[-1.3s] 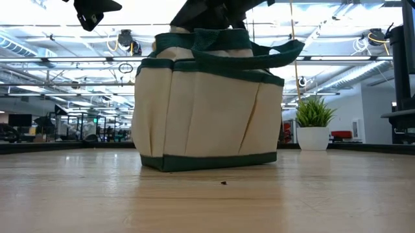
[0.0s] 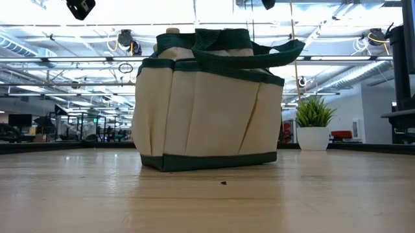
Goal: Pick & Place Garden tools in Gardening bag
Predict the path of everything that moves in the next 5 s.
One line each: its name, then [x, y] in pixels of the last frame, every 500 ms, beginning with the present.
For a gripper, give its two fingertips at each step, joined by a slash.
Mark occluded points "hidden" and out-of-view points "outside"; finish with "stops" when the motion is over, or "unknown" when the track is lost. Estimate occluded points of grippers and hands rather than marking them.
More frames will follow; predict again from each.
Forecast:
robot's left gripper: outside outside [114, 4]/outside [103, 22]/[97, 6] [96, 53]/[92, 39] [93, 40]/[87, 27] [91, 46]/[81, 34] [98, 59]/[89, 49] [99, 61]/[90, 50] [99, 60]/[90, 50] [100, 57]/[91, 46]
robot's right gripper: outside [232, 2]/[232, 2] [276, 13]/[276, 13] [305, 20]/[305, 20] [317, 62]/[317, 62] [329, 51]/[329, 51] [342, 36]/[342, 36] [340, 57]/[340, 57] [342, 67]/[342, 67] [343, 70]/[343, 71] [343, 71]/[343, 71]

